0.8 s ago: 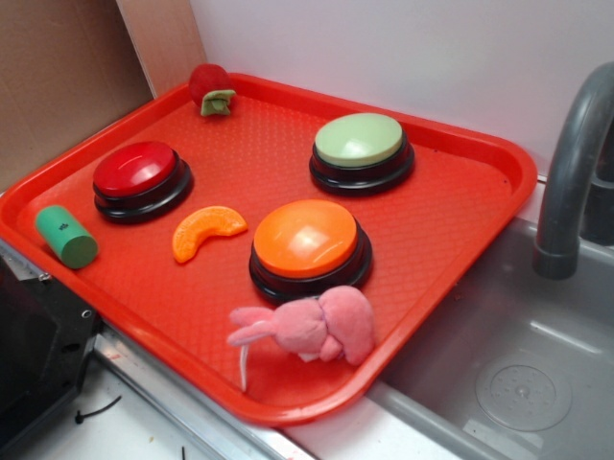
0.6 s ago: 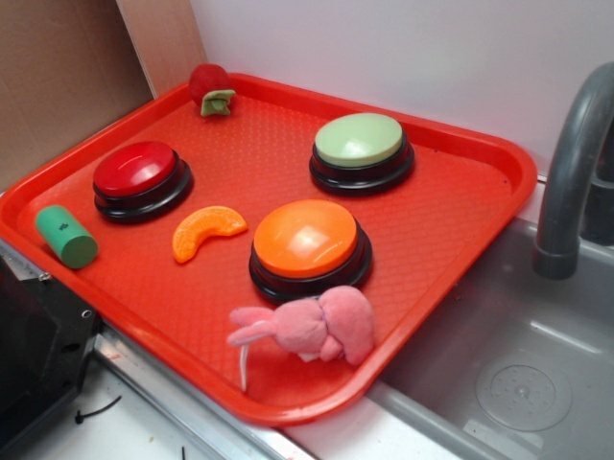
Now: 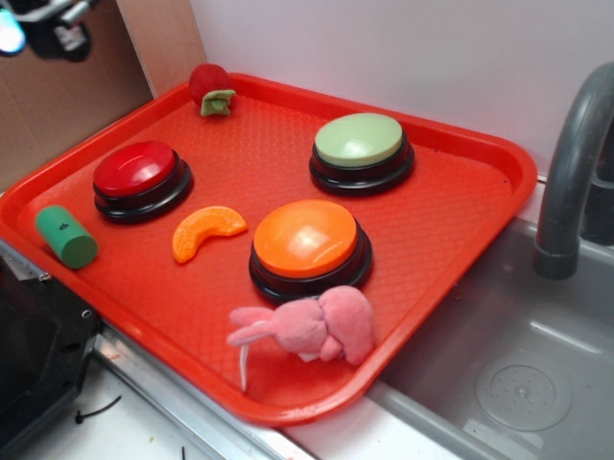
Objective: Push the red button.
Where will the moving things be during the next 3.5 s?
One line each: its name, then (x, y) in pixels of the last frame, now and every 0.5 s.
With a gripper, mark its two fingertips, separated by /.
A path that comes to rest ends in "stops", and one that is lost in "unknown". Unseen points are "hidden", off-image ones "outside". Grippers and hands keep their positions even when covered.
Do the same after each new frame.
robot's right gripper: (15, 50)/(68, 55) (95, 99)/(155, 98) (112, 146)/(174, 145) (119, 154)/(181, 155) (95, 134)/(158, 137) (83, 104)/(144, 104) (61, 73)/(126, 75) (34, 51)/(101, 50)

